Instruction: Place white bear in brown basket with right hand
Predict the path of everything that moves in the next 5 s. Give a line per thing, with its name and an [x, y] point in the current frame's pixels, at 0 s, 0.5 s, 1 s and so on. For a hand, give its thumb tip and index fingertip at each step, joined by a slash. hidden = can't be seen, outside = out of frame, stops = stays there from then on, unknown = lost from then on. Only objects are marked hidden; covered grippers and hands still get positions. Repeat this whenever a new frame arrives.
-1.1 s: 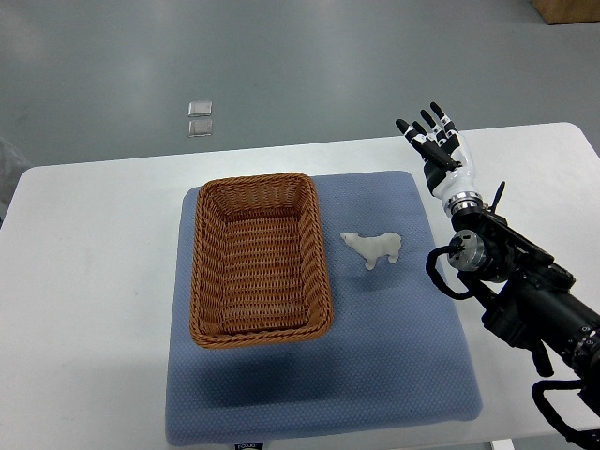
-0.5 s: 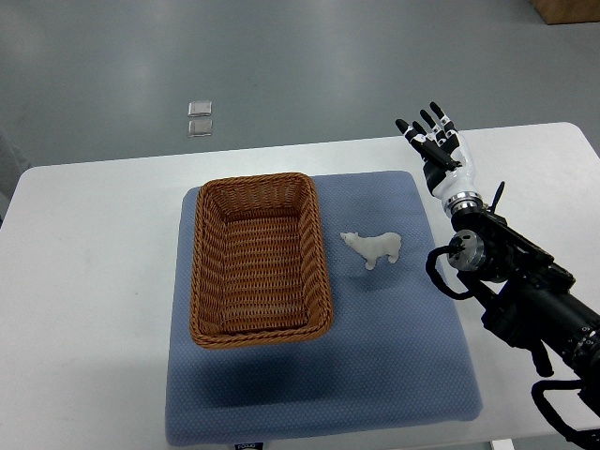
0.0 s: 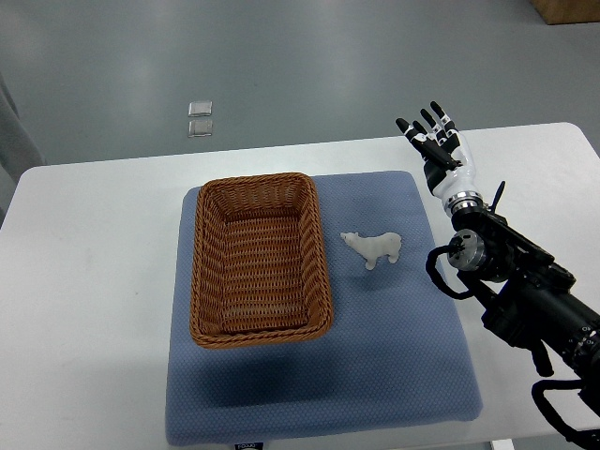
right robot hand: [398, 122]/[433, 104] [402, 121]/[437, 103] [410, 109]/[445, 84] [379, 158]/[380, 108] [380, 220]/[336, 161] [403, 253]/[348, 207] [396, 262]/[346, 217] [395, 263]/[352, 224] [391, 260]/[358, 232] [387, 251]/[365, 234] [389, 245]/[366, 228]

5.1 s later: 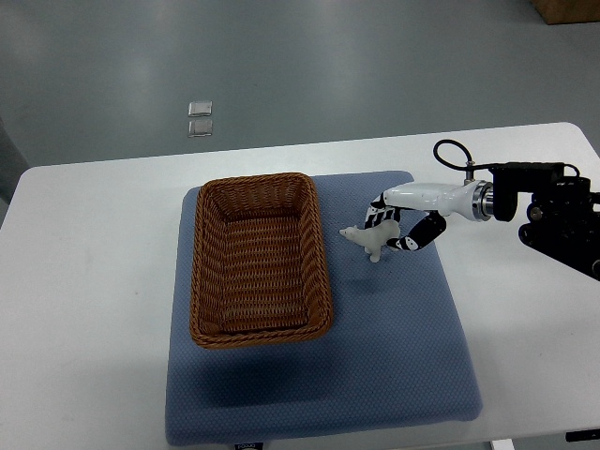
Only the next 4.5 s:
white toy bear: [372, 238] [315, 215] [267, 202] [254, 229] [249, 245] [256, 247] stops
right robot hand: [389, 244]/[367, 227] [336, 221]/[309, 203] [290, 209]/[261, 189] [275, 235]/[248, 216] [268, 251]/[241, 233] [274, 253]/[242, 232] [282, 244]/[239, 201] [318, 151]/[316, 96] [382, 110]/[412, 78] [406, 112]/[440, 90]

